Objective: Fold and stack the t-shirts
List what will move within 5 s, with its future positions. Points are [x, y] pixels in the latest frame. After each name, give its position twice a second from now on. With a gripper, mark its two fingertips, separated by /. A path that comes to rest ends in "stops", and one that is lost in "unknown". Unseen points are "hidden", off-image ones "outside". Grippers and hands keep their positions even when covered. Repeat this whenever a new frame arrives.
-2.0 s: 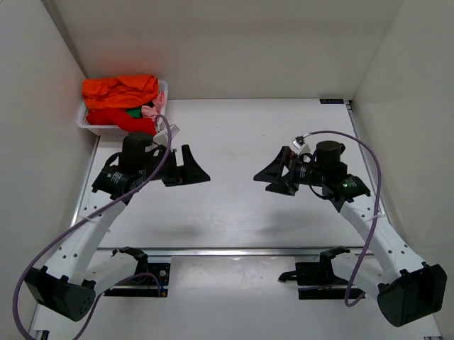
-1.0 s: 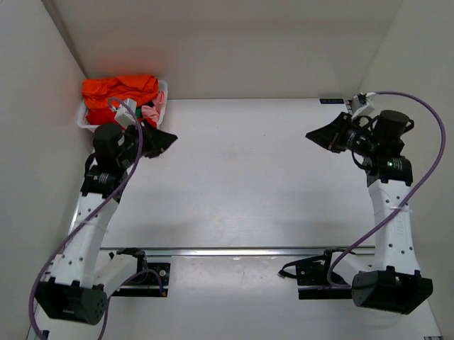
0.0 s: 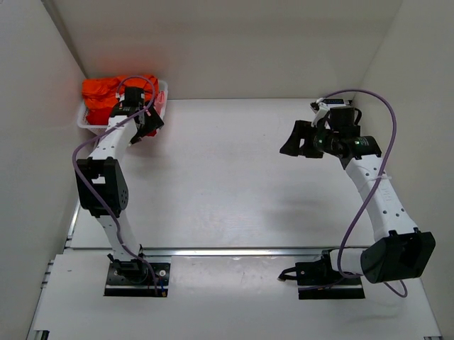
red t-shirt: [122, 120] [124, 119] [140, 96] [203, 100] [234, 130] [254, 162] [226, 190] [205, 203] stops
orange t-shirt: [120, 91] [120, 91] [121, 86] [125, 97] [123, 101] stops
robot's left gripper: [140, 139]/[159, 128] [146, 134]/[153, 130] [154, 70]/[154, 70] [216, 57]/[216, 57] [255, 72]/[255, 72] [238, 74]/[238, 74] [173, 153]/[173, 153] [152, 174]/[163, 164] [166, 179]/[182, 170] [196, 166]/[213, 161] [223, 184]/[241, 183]
robot's right gripper: [281, 151]/[294, 152] [282, 152]/[293, 153] [295, 151]/[301, 152] [309, 155]/[312, 156] [310, 181]/[312, 181] [311, 178]/[314, 178] [288, 186]/[291, 186] [265, 207]/[272, 207] [258, 216]/[266, 215] [254, 214]/[260, 214] [253, 213]/[259, 213]

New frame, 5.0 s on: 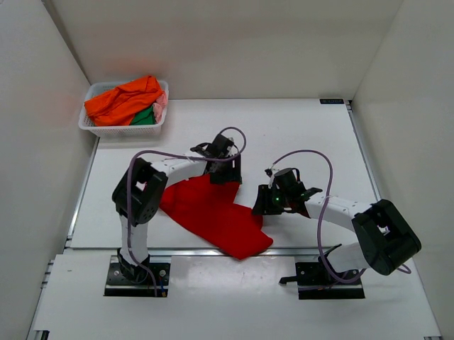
red t-shirt: [204, 204] [208, 203] [211, 203] [216, 186] [223, 165] [236, 170] [244, 171] [242, 176] [241, 177] [237, 172] [234, 162]
robot's left gripper: [222, 183]/[240, 182] [228, 180]/[243, 180] [228, 180]/[240, 183] [229, 181]/[229, 181] [198, 110]/[198, 110] [164, 136]/[164, 136] [154, 144]/[154, 144] [160, 165]/[160, 165] [163, 169]/[163, 169] [162, 130]/[162, 130] [129, 64]/[129, 64]
robot's right gripper: [253, 213]/[259, 213] [253, 213]/[259, 213] [254, 213]/[260, 213] [260, 215]/[260, 215] [293, 160]/[293, 160] [314, 151]/[314, 151] [321, 123]/[326, 124] [281, 192]/[291, 192] [282, 211]/[286, 212] [293, 164]/[293, 164] [353, 104]/[353, 104]

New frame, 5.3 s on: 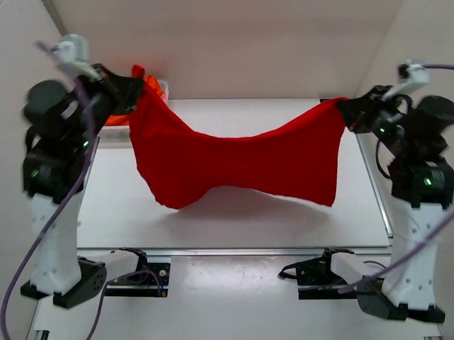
red t-shirt: [233, 156] [251, 127] [251, 125] [247, 151] [246, 181] [244, 174] [244, 139] [241, 125] [243, 157] [246, 174] [243, 160]
robot's left gripper: [149, 68]/[149, 68] [175, 71]/[175, 71] [157, 44]/[157, 44] [174, 169]/[174, 169] [139, 84]/[139, 84] [185, 84]/[185, 84] [162, 50]/[162, 50] [161, 122]/[161, 122] [140, 56]/[140, 56] [178, 73]/[178, 73] [155, 56]/[155, 56]
robot's right gripper: [334, 102]/[334, 102] [319, 81]/[319, 81] [353, 69]/[353, 69] [310, 178]/[310, 178] [341, 114]/[341, 114] [309, 104]/[309, 104] [341, 69]/[341, 69] [324, 140]/[324, 140] [356, 76]/[356, 76] [319, 78]/[319, 78] [345, 74]/[345, 74]

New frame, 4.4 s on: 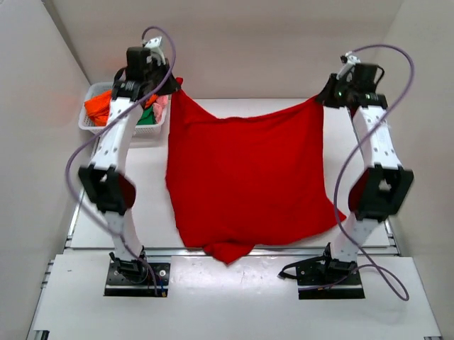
red t-shirt: [247, 177] [244, 164] [241, 150] [241, 161] [239, 161] [221, 103] [232, 125] [240, 148] [234, 118] [235, 122] [245, 164]
robot's left gripper: [180, 83]/[180, 83] [152, 33]/[152, 33] [174, 168]/[174, 168] [173, 183]/[173, 183] [170, 170]/[170, 170] [104, 54]/[104, 54] [130, 48]/[130, 48] [177, 60]/[177, 60] [156, 18]/[156, 18] [167, 136]/[167, 136] [178, 166]/[178, 166]
robot's right gripper: [316, 99]/[316, 99] [358, 50]/[358, 50] [313, 162]/[313, 162] [311, 187]/[311, 187] [309, 177]/[309, 177] [360, 91]/[360, 91] [360, 83]/[360, 83] [312, 88]/[312, 88] [354, 49]/[354, 49] [323, 145]/[323, 145] [325, 154]/[325, 154]

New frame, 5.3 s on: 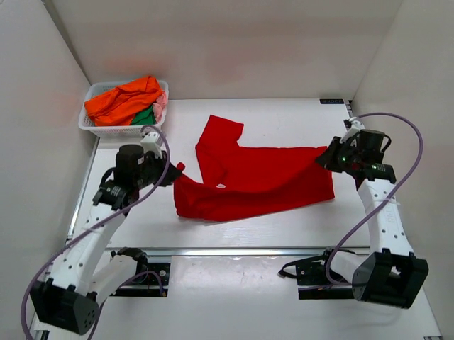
red t-shirt: [250, 176] [252, 116] [222, 124] [241, 156] [242, 103] [235, 109] [242, 164] [243, 174] [244, 175] stops
robot's left gripper: [181, 168]/[181, 168] [141, 58]/[141, 58] [101, 28]/[101, 28] [166, 45]/[166, 45] [151, 24]/[151, 24] [159, 85]/[159, 85] [179, 178]/[179, 178] [181, 183]/[181, 183] [180, 181]/[180, 181] [179, 183]/[179, 183] [181, 173]/[181, 173]
robot's right gripper: [316, 160]/[316, 160] [363, 93]/[363, 93] [370, 78]/[370, 78] [335, 84]/[335, 84] [359, 46]/[359, 46] [335, 116]/[335, 116] [314, 181]/[314, 181] [312, 194]/[312, 194] [314, 212]/[314, 212] [321, 229]/[321, 229] [318, 230]/[318, 230]

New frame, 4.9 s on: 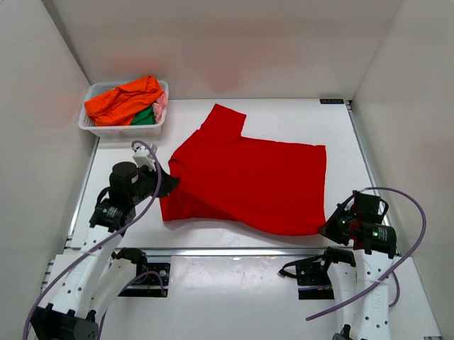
robot's left gripper: [179, 176]/[179, 176] [184, 167]/[184, 167] [188, 157]/[188, 157] [189, 151]/[190, 151] [182, 141]/[193, 139] [183, 185]/[192, 183] [184, 208]/[192, 207] [187, 223]/[193, 222] [182, 177]/[195, 174] [185, 139]/[197, 137] [181, 136]/[195, 134]
robot's right gripper: [319, 231]/[319, 231] [316, 230]/[316, 230] [319, 224]/[319, 224] [320, 215]/[321, 216] [323, 195]/[328, 199] [311, 196]/[316, 199] [307, 193]/[312, 196] [306, 190]/[311, 193] [310, 177]/[315, 179] [312, 141]/[319, 144] [308, 139]/[318, 142]

